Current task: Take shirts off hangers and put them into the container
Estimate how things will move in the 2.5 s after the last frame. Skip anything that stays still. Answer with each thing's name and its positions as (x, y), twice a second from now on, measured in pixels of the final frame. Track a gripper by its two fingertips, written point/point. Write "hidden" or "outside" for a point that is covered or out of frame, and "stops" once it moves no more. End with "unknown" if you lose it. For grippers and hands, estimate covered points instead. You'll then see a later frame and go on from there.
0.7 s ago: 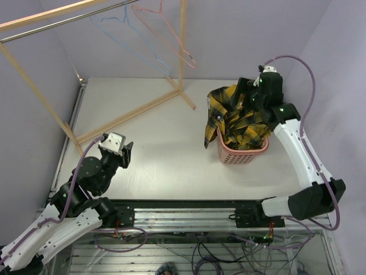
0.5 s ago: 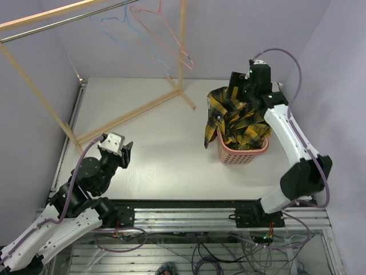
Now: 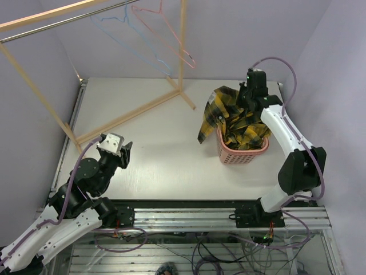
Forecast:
robot's left gripper: (124, 138)/(132, 141) (136, 141)/(142, 145) (137, 142)/(143, 145) (138, 141)/(145, 144) (136, 139)/(147, 141) (133, 136)/(143, 137)
robot's right gripper: (238, 102)/(238, 102) (233, 130)/(234, 130) (229, 131)/(230, 131) (232, 117)/(241, 120) (226, 101)/(235, 100) (218, 121)/(225, 118)

